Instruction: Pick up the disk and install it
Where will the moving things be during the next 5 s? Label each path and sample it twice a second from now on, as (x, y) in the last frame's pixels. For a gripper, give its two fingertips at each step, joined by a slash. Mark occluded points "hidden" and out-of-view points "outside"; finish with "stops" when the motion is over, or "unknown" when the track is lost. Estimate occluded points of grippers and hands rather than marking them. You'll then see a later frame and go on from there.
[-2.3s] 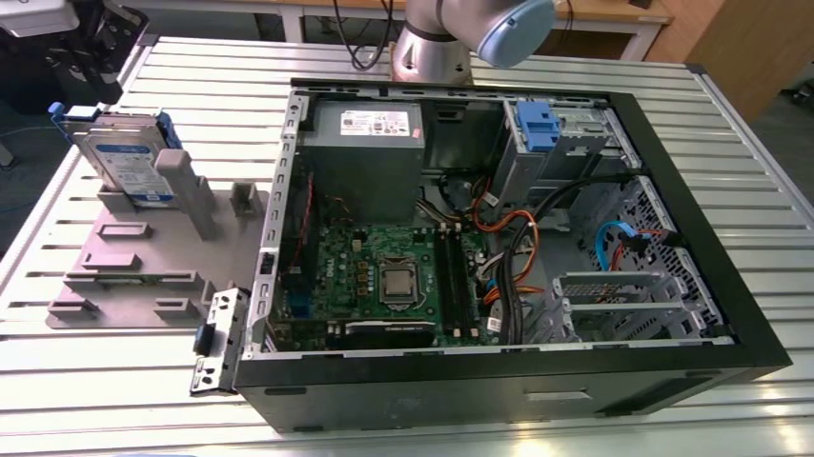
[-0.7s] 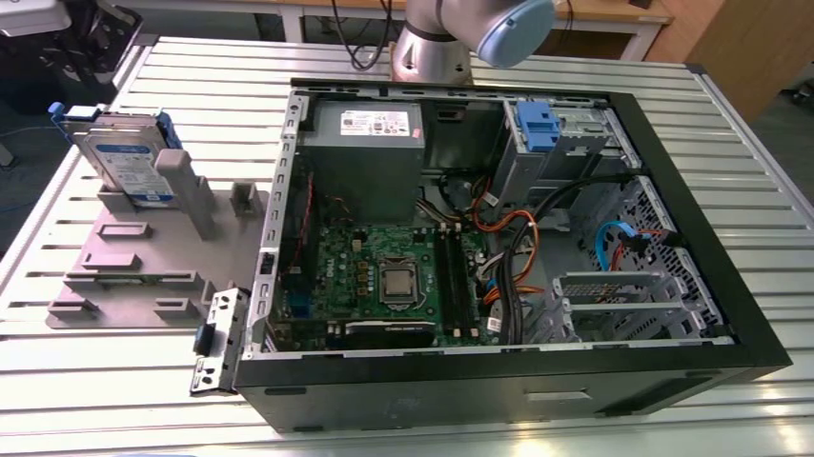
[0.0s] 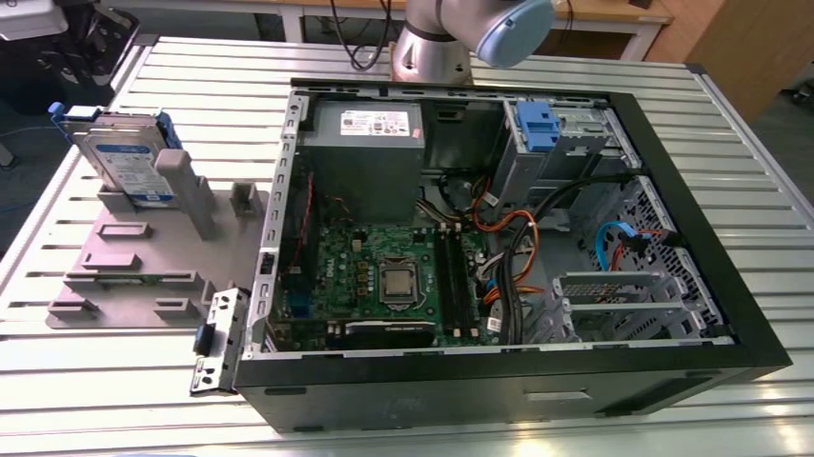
black robot gripper: (102, 104)/(111, 99) (99, 105)/(107, 100) (95, 103)/(104, 98) (91, 96)/(100, 91) (87, 90)/(96, 85) stops

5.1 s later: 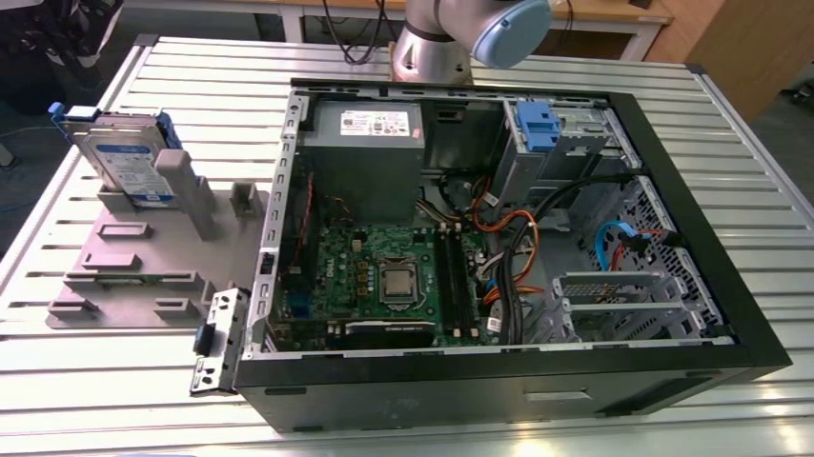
black robot gripper: (85, 89)/(94, 84) (86, 91)/(95, 86) (91, 95)/(100, 90) (95, 99)/(104, 94) (97, 101)/(106, 96) (98, 103)/(107, 98) (100, 106)/(109, 101) (101, 107)/(110, 102) stops

